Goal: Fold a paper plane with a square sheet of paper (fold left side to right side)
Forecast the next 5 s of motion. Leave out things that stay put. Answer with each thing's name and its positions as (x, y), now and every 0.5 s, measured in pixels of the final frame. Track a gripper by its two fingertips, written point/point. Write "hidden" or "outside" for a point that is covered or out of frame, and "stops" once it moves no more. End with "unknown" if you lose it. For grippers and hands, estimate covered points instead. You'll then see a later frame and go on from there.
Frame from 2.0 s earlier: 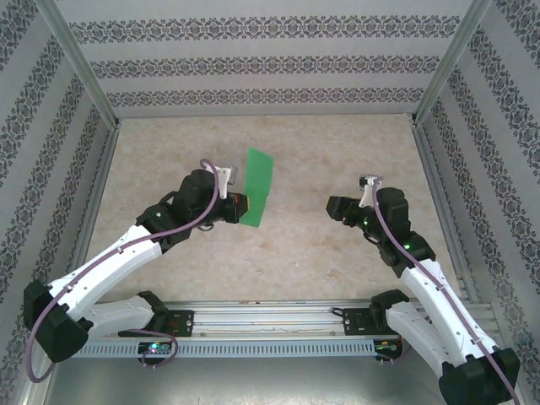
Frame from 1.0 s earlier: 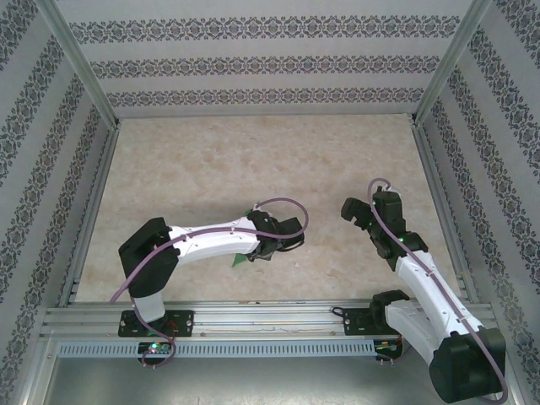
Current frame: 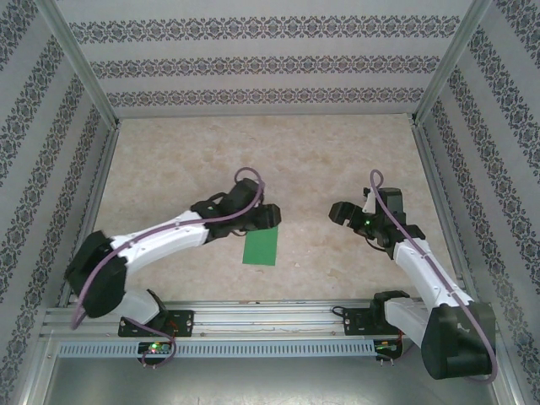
robot's left gripper: (265, 218)/(278, 217) (221, 210)/(239, 207) (216, 217)/(233, 214) (221, 222)/(236, 219) (229, 226)/(240, 223) (240, 240)/(250, 237) (244, 240)/(254, 236) (246, 244)/(255, 241) (247, 244)/(256, 241) (251, 241)/(261, 238) (250, 238)/(261, 234)
robot's right gripper: (333, 212)/(353, 222) (311, 221)/(322, 227) (283, 232)/(286, 232) (273, 233)/(273, 233) stops

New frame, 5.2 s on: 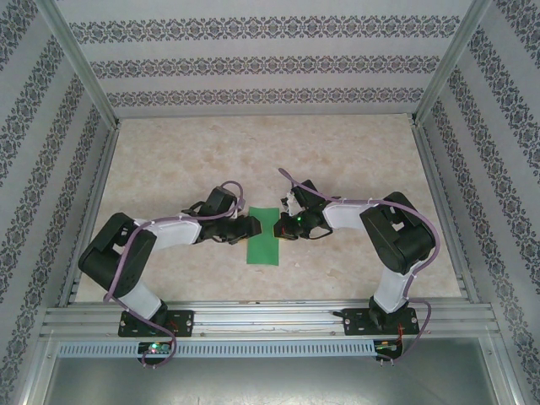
robot's left gripper: (250, 236)/(261, 232) (251, 232)/(261, 228) (253, 226)/(261, 224) (256, 229)/(256, 229) (255, 230)/(256, 230) (256, 230)/(257, 230) (257, 231)/(257, 230) (256, 231)/(257, 231) (240, 222)/(247, 218) (260, 218)/(263, 217) (267, 230)/(269, 230)
robot's right gripper: (274, 236)/(275, 236) (274, 236)/(274, 236) (274, 236)/(274, 236) (274, 234)/(275, 235) (278, 230)/(289, 226) (264, 281)/(275, 261) (254, 269)/(265, 251) (259, 256)/(260, 254) (264, 257)/(265, 256) stops

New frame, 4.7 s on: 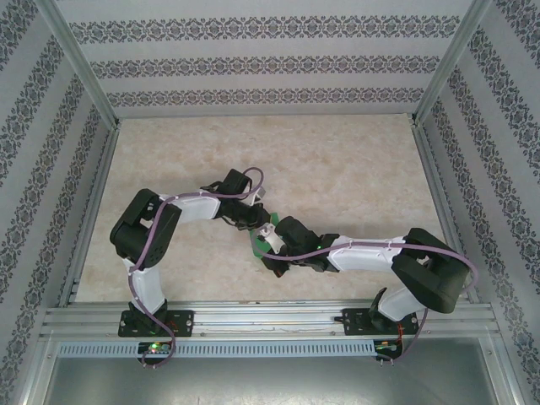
robot's right gripper: (264, 260)/(264, 260) (266, 258)/(266, 258) (271, 251)/(272, 251) stops

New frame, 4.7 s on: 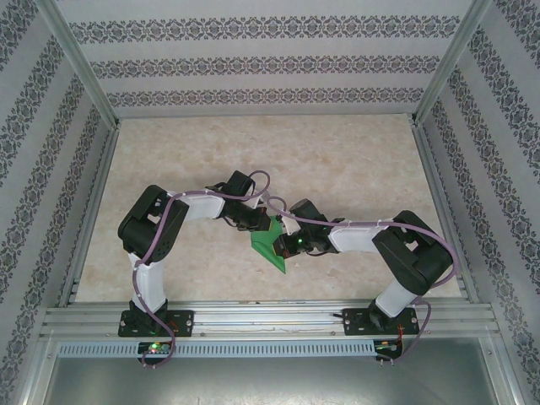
robot's left gripper: (269, 230)/(270, 230) (269, 230)/(270, 230) (269, 230)/(270, 230) (269, 230)/(270, 230) (269, 229)/(271, 229) (253, 203)/(259, 203) (236, 225)/(239, 225) (239, 232)/(240, 232) (260, 241)/(261, 241) (267, 247)/(268, 247) (263, 248)/(265, 248)

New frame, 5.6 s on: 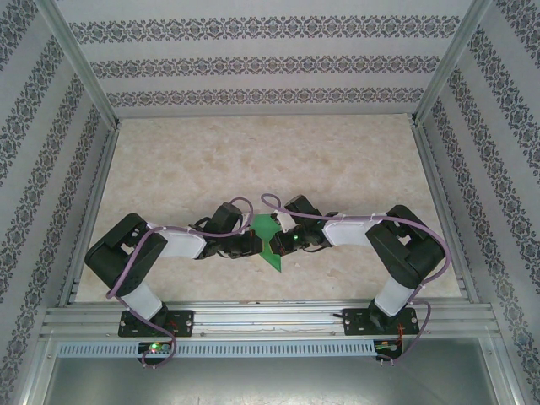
robot's right gripper: (271, 250)/(272, 249) (271, 250)/(273, 249) (273, 242)/(280, 240) (275, 259)/(275, 259) (273, 266)/(273, 266) (275, 269)/(276, 269) (276, 268)/(277, 268) (277, 270)/(278, 270) (284, 268)/(285, 269) (270, 263)/(270, 263) (275, 266)/(275, 266)

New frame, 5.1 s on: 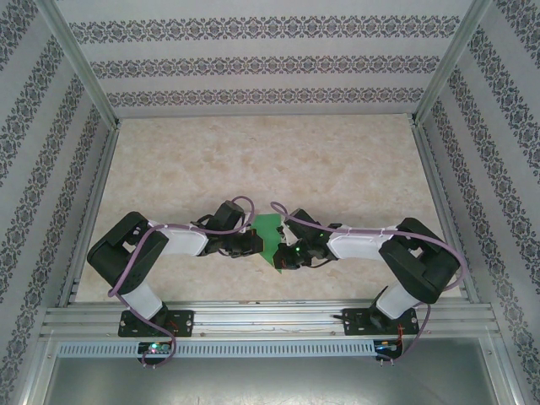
robot's left gripper: (263, 250)/(264, 250) (262, 242)/(263, 242) (267, 252)/(268, 252) (267, 254)/(267, 254) (267, 253)/(267, 253) (266, 251)/(266, 251) (260, 244)/(260, 244) (246, 233)/(246, 233) (245, 226)/(245, 226) (268, 247)/(268, 247) (266, 248)/(266, 248)

